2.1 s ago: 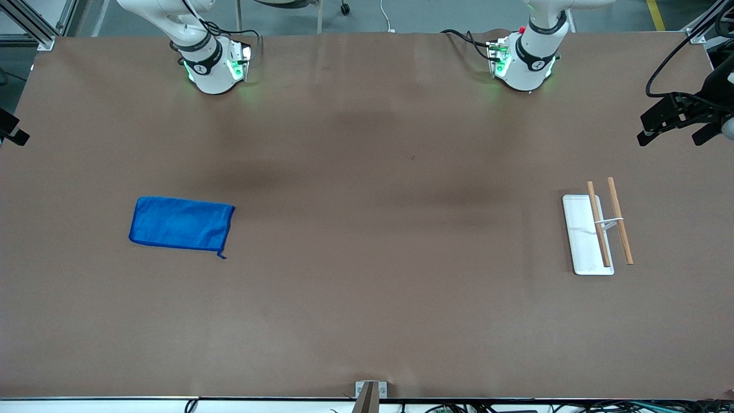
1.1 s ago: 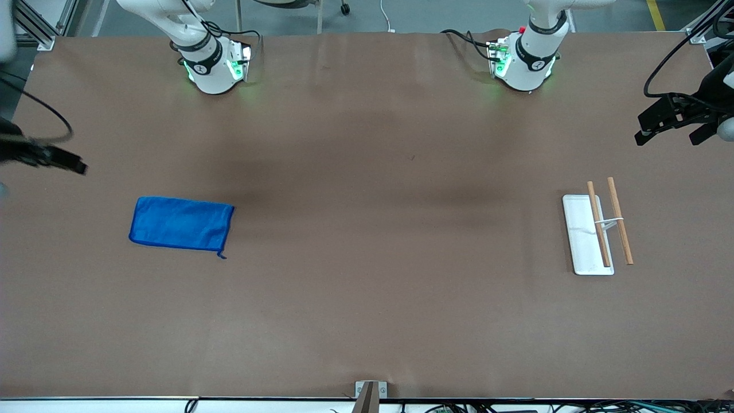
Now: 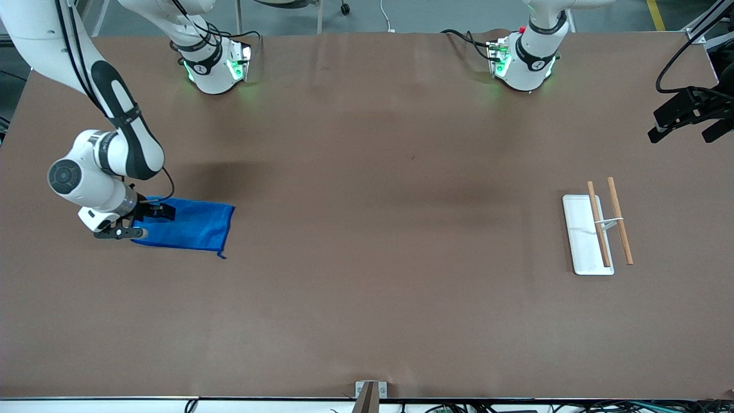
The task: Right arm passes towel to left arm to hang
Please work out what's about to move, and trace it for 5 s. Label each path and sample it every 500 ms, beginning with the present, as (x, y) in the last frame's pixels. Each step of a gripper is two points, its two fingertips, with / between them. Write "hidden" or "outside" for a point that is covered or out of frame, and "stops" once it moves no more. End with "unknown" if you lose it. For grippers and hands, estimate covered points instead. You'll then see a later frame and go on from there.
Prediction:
blue towel: (181, 224) (182, 225) (183, 226) (210, 219) (245, 211) (282, 201) (332, 178) (382, 156) (422, 137) (430, 131) (438, 125)
robot's left gripper: (653, 138)/(703, 138) (653, 138)/(703, 138) (654, 138)/(704, 138) (656, 134)/(706, 134) (649, 134)/(699, 135) (637, 132)/(687, 137) (581, 115)/(620, 128) (521, 102)/(544, 118) (486, 99)/(492, 116) (473, 121)/(466, 133) (455, 136)/(444, 145)
robot's right gripper: (141, 217)/(170, 217) (150, 219)/(173, 218) (163, 220)/(165, 220) (149, 218)/(151, 218) (188, 211)/(190, 210) (280, 189)/(281, 188) (362, 154)/(364, 153) (403, 136)/(404, 136) (424, 124)/(425, 123) (427, 125)/(428, 125) (441, 112)/(442, 112)

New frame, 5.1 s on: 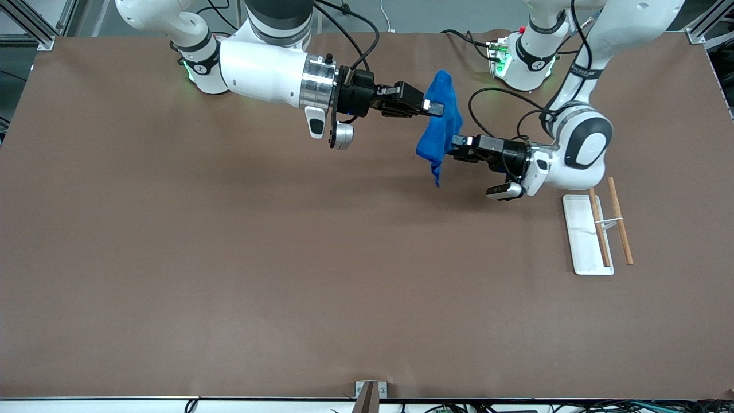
blue towel: (439, 124) (442, 129) (445, 134) (448, 139) (466, 156) (485, 174) (507, 185) (530, 193) (553, 201) (578, 209) (604, 217)
robot's left gripper: (451, 139)/(439, 146) (459, 143)/(443, 152) (458, 133)/(448, 139) (465, 145)/(465, 146) (479, 150)/(478, 150) (517, 158)/(518, 158) (554, 160)/(555, 160) (572, 161)/(573, 161) (575, 178)/(576, 178) (601, 181)/(602, 182) (649, 199)/(650, 199)
robot's right gripper: (442, 111)/(443, 110) (444, 112)/(445, 112) (444, 113)/(445, 113) (437, 122)/(438, 122) (370, 166)/(384, 158) (225, 209)/(257, 205) (111, 204)/(150, 208) (32, 159)/(74, 170) outside/(30, 136) outside/(26, 134) outside/(34, 135)

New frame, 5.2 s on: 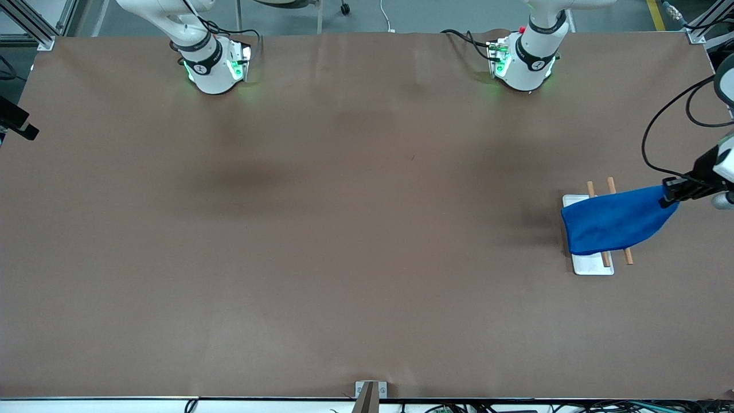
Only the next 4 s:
blue towel: (615, 220) (623, 214) (598, 219) stops
robot's left gripper: (666, 204)/(666, 204) (681, 197)/(683, 197) (682, 199)/(708, 198) (643, 197)/(681, 196) (626, 160)/(671, 157) (671, 135)/(724, 131) (667, 144)/(719, 139) (658, 138)/(708, 137) (658, 141)/(709, 139)

